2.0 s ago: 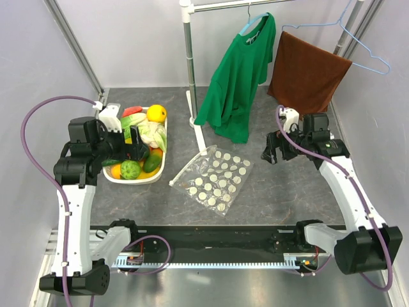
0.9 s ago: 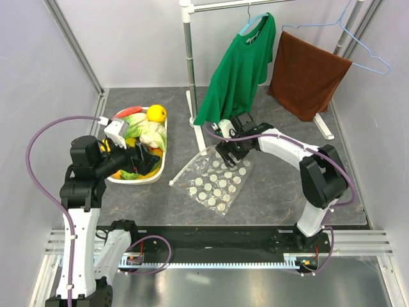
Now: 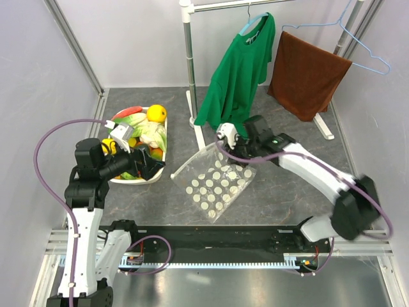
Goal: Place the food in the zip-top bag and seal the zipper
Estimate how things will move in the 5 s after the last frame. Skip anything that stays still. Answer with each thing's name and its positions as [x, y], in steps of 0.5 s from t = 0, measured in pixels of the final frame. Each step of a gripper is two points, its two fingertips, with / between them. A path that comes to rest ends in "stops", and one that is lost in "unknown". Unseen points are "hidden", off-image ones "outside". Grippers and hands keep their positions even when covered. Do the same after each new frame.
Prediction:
clear polka-dot zip-top bag: [213, 182] [214, 187] [220, 181] [219, 181] [218, 180] [214, 176] [223, 165] [227, 163] [229, 161] [228, 161] [226, 159]
robot's left gripper: [148, 154]/[164, 162] [162, 158]/[171, 170] [184, 179]/[187, 190] [191, 177]/[194, 187] [193, 182]/[196, 191] [197, 187]/[197, 187] [214, 170]/[214, 170] [220, 165]/[220, 165] [220, 165]/[220, 165] [220, 163]/[220, 163] [218, 158]/[218, 158]
robot's right gripper: [228, 162]/[228, 162] [235, 169]/[235, 169] [231, 166]/[231, 166] [229, 167]/[229, 167] [228, 165]/[228, 165] [224, 167]/[228, 147] [231, 149]/[246, 134] [217, 157]/[229, 153] [217, 157]/[226, 155] [212, 151]/[220, 149] [225, 151]/[226, 151]

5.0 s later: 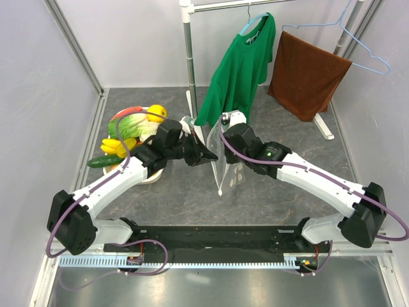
clear polka-dot zip-top bag: [226, 159] [231, 156] [235, 176] [237, 182] [238, 181] [239, 180] [239, 180] [239, 180] [238, 180] [233, 177] [231, 172]
dark green avocado: hidden hidden hidden hidden [139, 153] [139, 153] [139, 153] [138, 153] hidden [210, 158] [214, 167]
robot's left gripper: [217, 158]/[217, 158] [203, 163]/[203, 163] [206, 171]/[207, 171] [189, 153]/[201, 158] [139, 128]/[156, 137] [142, 140]/[152, 154] [140, 144]/[149, 158] [141, 145]/[147, 157] [156, 122]/[163, 134] [211, 148]/[216, 154] [205, 158]/[213, 160]
robot's right gripper: [226, 151]/[226, 151] [249, 160]/[249, 160] [231, 171]/[231, 171] [231, 174]/[231, 174] [230, 172]/[230, 172] [230, 172]/[230, 172] [230, 172]/[230, 172] [229, 173]/[229, 173] [228, 172]/[228, 172] [223, 168]/[223, 168] [223, 163]/[223, 163]

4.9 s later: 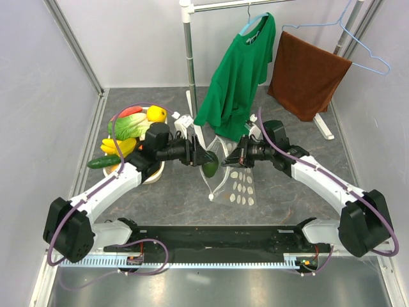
dark green avocado: [210, 164] [231, 182] [240, 191] [240, 191] [240, 191] [240, 191] [240, 191] [240, 191] [240, 191] [239, 190] [238, 187]
white cauliflower with green leaves: [153, 134] hidden [153, 134] hidden hidden hidden hidden [155, 131] [170, 126] [203, 168] [211, 167]
robot's left gripper: [207, 156]/[214, 159] [196, 152]/[208, 162] [160, 125]/[177, 137] [153, 127]/[159, 148] [161, 130]/[156, 150] [161, 131]/[153, 150] [160, 131]/[153, 147] [157, 137]/[153, 145] [168, 117]/[170, 128] [203, 167]/[207, 167] [207, 158]/[214, 155]
robot's right gripper: [223, 164]/[223, 164] [226, 166]/[226, 166] [228, 168]/[228, 168] [229, 169]/[229, 169] [229, 169]/[229, 169] [229, 170]/[229, 170] [228, 170]/[228, 170] [229, 170]/[229, 170] [229, 169]/[229, 169] [227, 164]/[227, 164] [225, 163]/[225, 163]

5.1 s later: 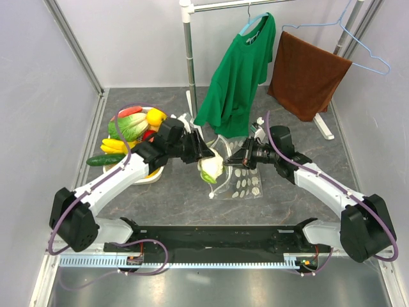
clear polka-dot zip-top bag: [235, 170] [228, 169] [229, 174] [232, 178] [233, 179] [235, 181] [234, 179] [236, 180] [231, 180] [213, 175] [213, 178]
dark green avocado: [238, 186] [231, 181] [231, 183] [235, 184] [236, 186] [238, 188] [237, 187] [238, 189] [233, 189] [203, 189] [203, 188]
white cauliflower with green leaves: [212, 166] [212, 165] [214, 176] [218, 180] [220, 181] [222, 182] [221, 180] [221, 181] [218, 182] [212, 176] [213, 177]
robot's left gripper: [207, 157]/[214, 155] [211, 153]/[220, 154] [195, 153]/[214, 157] [189, 164]/[201, 166] [194, 171]/[205, 170] [200, 173]/[201, 173] [197, 173]/[202, 170] [199, 173]/[204, 170] [202, 170]/[202, 170] [197, 173]/[197, 173] [197, 176]/[197, 176]
robot's right gripper: [224, 163]/[224, 163] [219, 158]/[219, 158] [218, 160]/[218, 160] [218, 163]/[218, 163] [218, 163]/[218, 163] [218, 163]/[218, 163] [218, 163]/[218, 163] [216, 164]/[216, 164] [215, 166]/[215, 166] [232, 169]/[236, 169] [232, 176]/[243, 176]

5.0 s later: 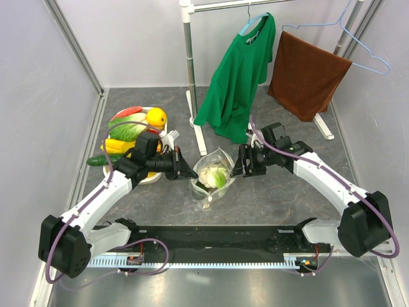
dark green avocado: [203, 187] [203, 187] [205, 194] [210, 202] stops
yellow starfruit: [132, 150] [132, 150] [132, 150] hidden [132, 152] [132, 152] [132, 151] [134, 149] [149, 124] [221, 160] [210, 185]
robot's left gripper: [197, 176]/[197, 176] [199, 176]/[199, 176] [195, 169]/[195, 169] [181, 175]/[192, 176] [153, 147]/[166, 157] [124, 147]/[144, 145] [123, 154]/[141, 147] [127, 153]/[138, 148] [139, 128]/[149, 123] [218, 156]/[226, 162] [207, 159]/[224, 171]
robot's right gripper: [231, 175]/[242, 175] [228, 176]/[233, 177] [232, 166]/[232, 166] [234, 172]/[234, 172] stops

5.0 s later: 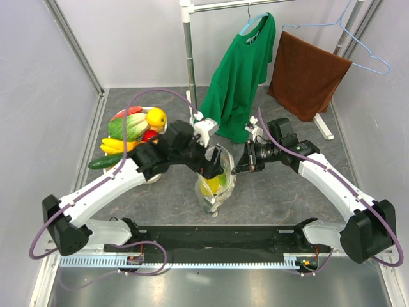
long green cucumber: [111, 160] [111, 160] [111, 160] [111, 160] hidden [134, 139] [206, 156] [219, 168] [212, 174] [213, 176] [215, 180]
robot's left gripper: [206, 157]/[222, 169] [127, 125]/[145, 142] [102, 152]/[111, 168] [107, 155]/[113, 173] [108, 158]/[111, 167] [128, 123]/[132, 134] [205, 158]/[209, 166] [215, 170]/[221, 174] [205, 176]/[212, 173] [210, 178]/[218, 172] [197, 152]/[211, 142]

